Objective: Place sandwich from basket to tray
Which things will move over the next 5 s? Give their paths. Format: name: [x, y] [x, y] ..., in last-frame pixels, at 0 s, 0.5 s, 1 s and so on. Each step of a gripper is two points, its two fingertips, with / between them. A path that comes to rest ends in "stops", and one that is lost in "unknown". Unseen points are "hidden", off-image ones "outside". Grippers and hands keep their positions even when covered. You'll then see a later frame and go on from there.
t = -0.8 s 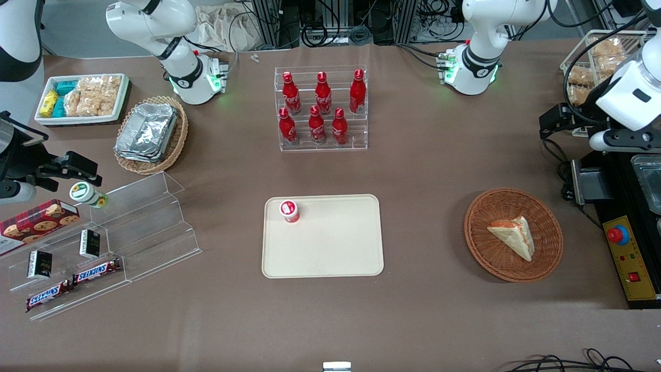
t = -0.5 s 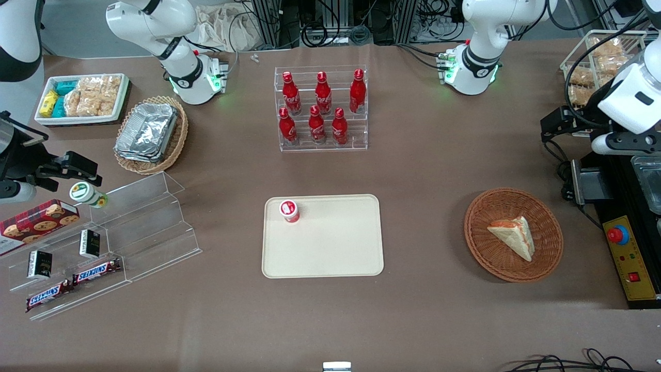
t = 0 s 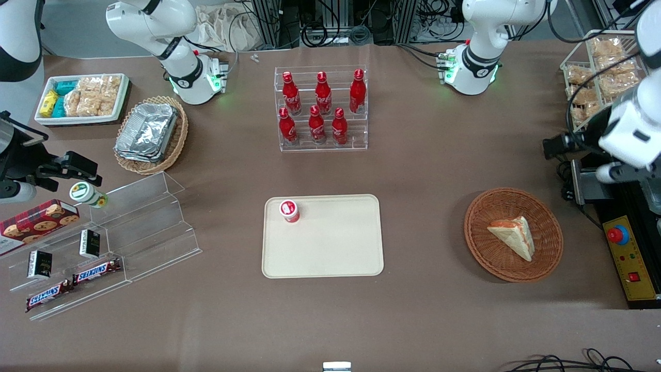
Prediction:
triangular sandwich: [514, 236] [514, 236] [514, 236] [514, 236] [520, 227] [500, 201] [437, 201] [377, 213] [367, 219] stops
gripper: [546, 158]/[587, 153] [559, 203]/[586, 182] [529, 233]/[547, 211] [510, 243]/[526, 222] [515, 235]/[522, 227] [514, 189]/[521, 186] [415, 179]/[421, 179] [371, 201]/[377, 201] [364, 211]/[370, 211] [359, 217]/[381, 216] [400, 198]/[436, 195]

